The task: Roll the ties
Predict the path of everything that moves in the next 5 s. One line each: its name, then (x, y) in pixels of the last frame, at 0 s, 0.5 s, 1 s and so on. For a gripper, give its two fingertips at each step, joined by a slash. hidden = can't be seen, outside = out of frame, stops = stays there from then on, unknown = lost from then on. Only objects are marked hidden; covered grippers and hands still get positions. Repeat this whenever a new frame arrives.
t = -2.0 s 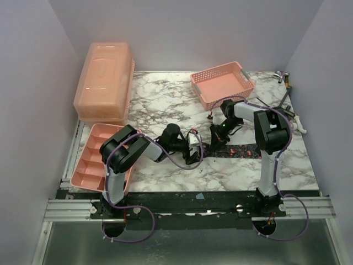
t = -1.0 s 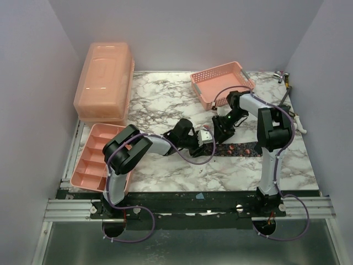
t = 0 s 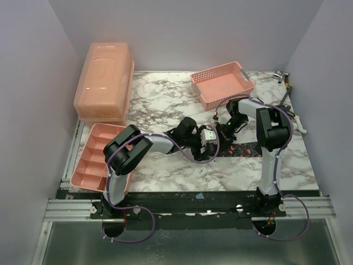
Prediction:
robot's left gripper: (208, 143)/(210, 159) (204, 137)/(208, 153) (205, 141)/(208, 159) (209, 146)/(211, 157) (211, 148)/(213, 156) (210, 148)/(211, 154) (209, 148)/(210, 154) (209, 148)/(210, 154) (210, 145)/(212, 158) (213, 143)/(216, 155) (215, 145)/(217, 150)
robot's right gripper: (219, 152)/(219, 152) (220, 153)/(220, 153) (213, 155)/(213, 155) (212, 155)/(212, 155) (212, 155)/(212, 155) (214, 148)/(217, 149) (208, 144)/(212, 145) (211, 146)/(211, 146) (216, 149)/(216, 149) (219, 149)/(219, 149) (219, 147)/(220, 147)

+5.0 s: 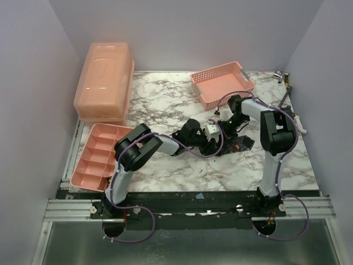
dark floral tie: (231, 146) (230, 146) (230, 146) (229, 146) (230, 148) (230, 148) (228, 149) (225, 151) (224, 151) stops
robot's left gripper: (216, 145)/(218, 151) (213, 145)/(215, 150) (213, 144)/(215, 150) (214, 144)/(215, 150) (208, 136)/(213, 153) (209, 141)/(212, 158) (216, 140)/(217, 157) (207, 145)/(209, 163) (211, 145)/(213, 162) (211, 151)/(212, 157) (205, 148)/(208, 164)
robot's right gripper: (219, 148)/(220, 148) (219, 142)/(224, 144) (216, 147)/(219, 149) (219, 149)/(219, 149) (222, 151)/(222, 151) (222, 151)/(222, 151) (222, 151)/(222, 151) (217, 156)/(217, 156) stops

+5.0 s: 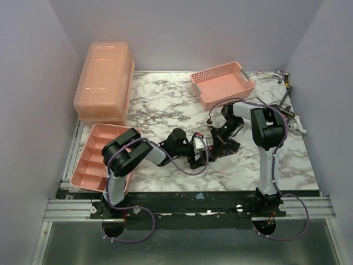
robot's left gripper: (205, 148)/(208, 164) (213, 147)/(214, 156) (212, 147)/(214, 154) (212, 147)/(213, 154) (212, 147)/(214, 154) (209, 141)/(213, 157) (214, 138)/(218, 154) (213, 146)/(214, 153) (209, 146)/(210, 153) (209, 144)/(211, 155) (216, 144)/(217, 153)
robot's right gripper: (214, 156)/(214, 156) (214, 156)/(214, 156) (214, 154)/(216, 154) (216, 143)/(220, 146) (217, 147)/(217, 147) (223, 150)/(223, 150) (222, 151)/(222, 151) (215, 148)/(216, 148) (212, 143)/(217, 145) (215, 150)/(215, 150) (220, 151)/(220, 151)

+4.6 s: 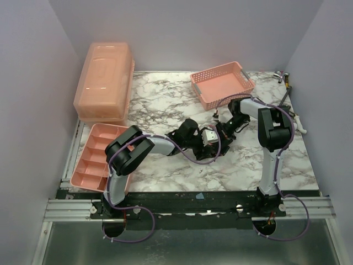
dark floral tie: (216, 149) (215, 149) (215, 150) (215, 150) (214, 149) (212, 151) (210, 151) (208, 148) (206, 130) (194, 116) (190, 120)
robot's left gripper: (209, 144)/(212, 157) (215, 146)/(216, 153) (212, 148)/(213, 155) (212, 147)/(213, 154) (212, 147)/(213, 154) (209, 144)/(211, 161) (208, 142)/(212, 159) (208, 145)/(211, 160) (184, 116)/(194, 129) (176, 116)/(184, 116) (183, 128)/(190, 125)
robot's right gripper: (217, 150)/(217, 150) (220, 150)/(220, 150) (220, 141)/(228, 145) (216, 142)/(221, 146) (214, 146)/(217, 148) (215, 148)/(215, 148) (213, 149)/(213, 149) (212, 148)/(212, 148) (211, 128)/(211, 128) (200, 115)/(200, 115) (193, 120)/(193, 120)

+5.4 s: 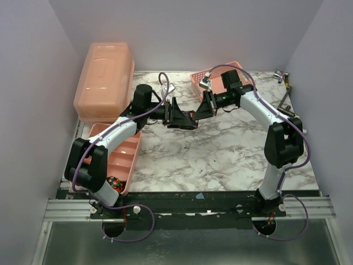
dark floral tie: (189, 120) (189, 120) (187, 123) (161, 126) (131, 147) (119, 158) (120, 158) (120, 157) (118, 154) stops
multicoloured rolled tie: (115, 184) (115, 184) (115, 184) (115, 184) (115, 184) (115, 184) (115, 184) (115, 184) (116, 180) (117, 178) (117, 178)
robot's left gripper: (188, 126)/(192, 123) (189, 126)/(193, 122) (189, 127)/(191, 125) (153, 131)/(156, 132) (118, 157)/(124, 158) (115, 162)/(121, 162) (115, 160)/(121, 161) (116, 163)/(122, 163) (112, 158)/(129, 160) (112, 149)/(131, 152) (108, 119)/(128, 125)
robot's right gripper: (192, 119)/(192, 119) (192, 119)/(192, 119) (192, 120)/(192, 121) (195, 124)/(199, 126) (200, 131)/(205, 130) (200, 132)/(206, 131) (200, 132)/(206, 132) (200, 133)/(207, 132) (201, 133)/(207, 132) (201, 133)/(207, 133) (204, 128)/(212, 125)

